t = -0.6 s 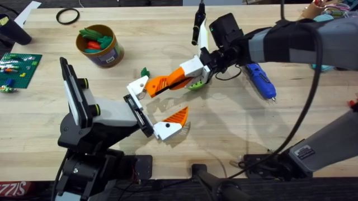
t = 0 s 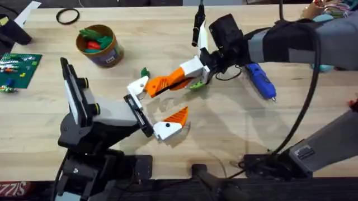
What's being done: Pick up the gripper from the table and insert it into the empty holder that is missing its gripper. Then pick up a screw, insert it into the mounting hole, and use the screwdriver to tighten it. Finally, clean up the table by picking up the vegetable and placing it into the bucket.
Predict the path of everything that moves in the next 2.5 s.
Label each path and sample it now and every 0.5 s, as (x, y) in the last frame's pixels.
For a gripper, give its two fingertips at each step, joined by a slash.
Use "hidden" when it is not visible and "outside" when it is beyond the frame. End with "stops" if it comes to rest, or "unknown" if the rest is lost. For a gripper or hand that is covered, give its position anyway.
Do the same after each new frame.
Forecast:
orange gripper finger: (166, 84) (162, 84) (160, 84) (158, 84) (159, 87) (159, 89)
right gripper: (152, 95)/(156, 94) (147, 95)/(151, 94) (142, 95)/(147, 94) (138, 95)/(143, 94) (139, 97)/(144, 96) (140, 99)/(145, 98)

